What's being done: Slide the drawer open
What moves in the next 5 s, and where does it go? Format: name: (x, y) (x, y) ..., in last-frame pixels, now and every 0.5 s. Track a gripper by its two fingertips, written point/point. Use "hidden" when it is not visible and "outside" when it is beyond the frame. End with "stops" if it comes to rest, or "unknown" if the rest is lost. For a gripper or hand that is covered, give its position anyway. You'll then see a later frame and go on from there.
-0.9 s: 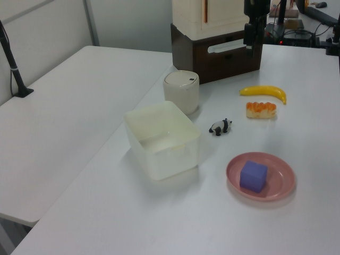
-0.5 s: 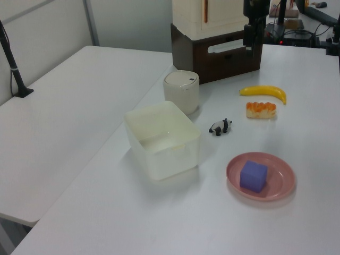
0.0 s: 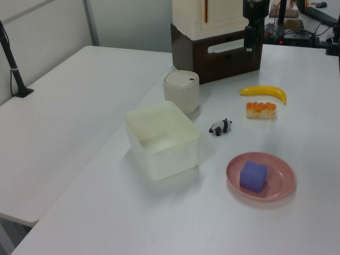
gripper: (257, 45)/(250, 57) (255, 47)/(252, 59) (253, 46)/(250, 57) (249, 41)/(249, 52) (245, 38)/(250, 50) (239, 37)/(246, 50) (233, 41)/(240, 55) (231, 43)/(239, 56) (227, 41)/(235, 54) (227, 45)/(233, 54) (229, 44)/(235, 53)

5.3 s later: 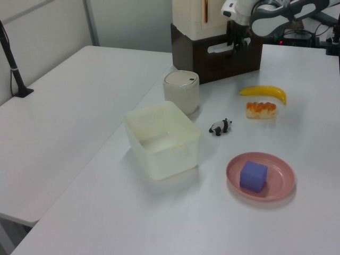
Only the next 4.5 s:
dark wooden drawer with white handle: (228, 46) (228, 46) (229, 46) (229, 47) (230, 47) (234, 51) stops
gripper: (230, 45)/(234, 53) (229, 46)/(233, 53) (230, 48)/(232, 51) (231, 48)/(232, 51) (232, 49)/(233, 51) (238, 55)/(240, 57) (236, 56)/(242, 63) (226, 62)/(236, 77) (231, 63)/(235, 77) (249, 47)/(244, 59)

